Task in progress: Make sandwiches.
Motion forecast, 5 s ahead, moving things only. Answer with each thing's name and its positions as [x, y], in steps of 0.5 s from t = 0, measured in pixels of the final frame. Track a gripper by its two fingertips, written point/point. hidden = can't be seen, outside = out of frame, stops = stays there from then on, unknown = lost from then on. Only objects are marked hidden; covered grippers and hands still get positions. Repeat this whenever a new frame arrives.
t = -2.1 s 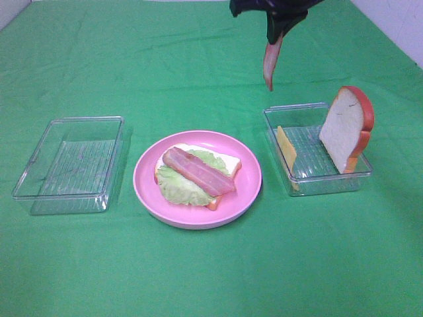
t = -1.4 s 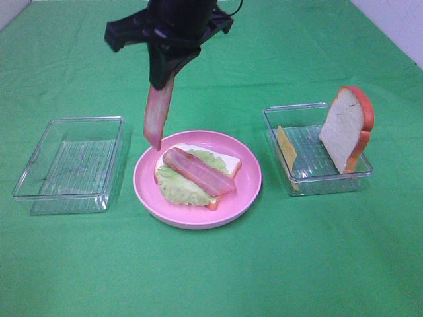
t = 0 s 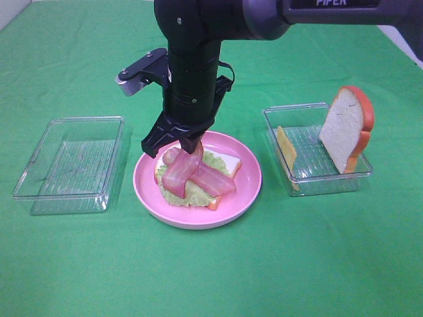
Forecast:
bacon strip: [183, 168] [189, 169] [195, 170] stops
yellow cheese slice: [287, 157] [287, 157] [287, 157] [287, 157] [287, 157] [287, 157] [287, 157] [287, 157] [287, 157] [284, 153] [257, 129]
black robot gripper: [190, 155]/[196, 148] [189, 159]/[210, 138] [188, 163]/[223, 128] [210, 120]/[251, 84] [249, 121]/[295, 93] [259, 125]/[309, 111] [264, 158]/[312, 142] [266, 157]/[303, 144] [280, 159]/[291, 152] [279, 154]/[286, 148] [255, 130]/[263, 124]

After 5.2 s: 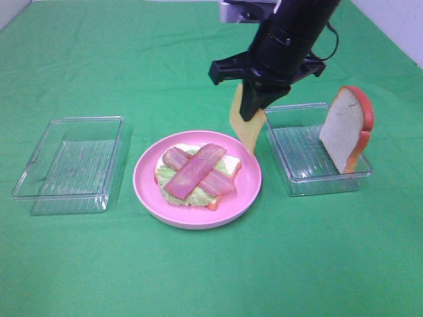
yellow cheese slice: [247, 120] [227, 137] [207, 155] [192, 170] [194, 171] stops
black robot gripper: [246, 121]/[254, 115] [228, 137]/[237, 130] [211, 152]/[219, 146] [203, 155]/[215, 146] [232, 106]/[264, 89] [262, 61]/[314, 36] [315, 68]/[368, 57] [324, 112]/[377, 104] [326, 132]/[377, 126] [336, 130]/[366, 124] [342, 120]/[360, 112]

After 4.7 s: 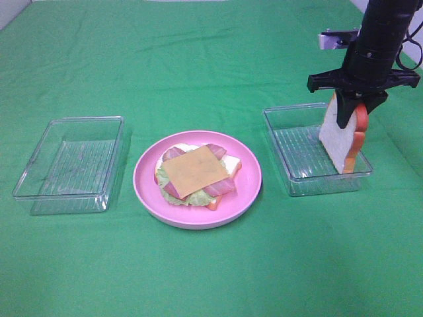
white bread slice: [344, 130] [340, 112] [292, 58] [209, 89] [177, 140] [178, 156] [185, 159] [191, 162] [196, 167] stops
black robot gripper: [342, 129]/[360, 122] [339, 109]/[357, 102] [295, 55]/[313, 50] [212, 87]/[231, 81] [180, 137]/[197, 130] [182, 152]/[198, 144] [188, 154]/[211, 143] [202, 153]/[236, 137] [227, 144]/[269, 121] [243, 100]/[291, 76] [283, 127]/[337, 100]

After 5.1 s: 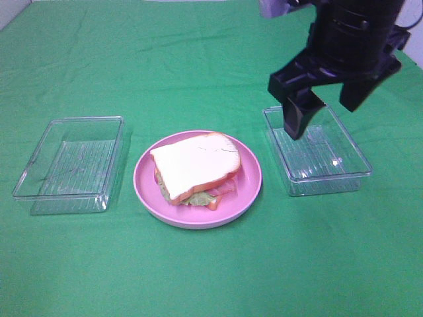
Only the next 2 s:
black robot gripper: [295, 139]/[350, 112] [393, 253]/[418, 221] outside outside outside

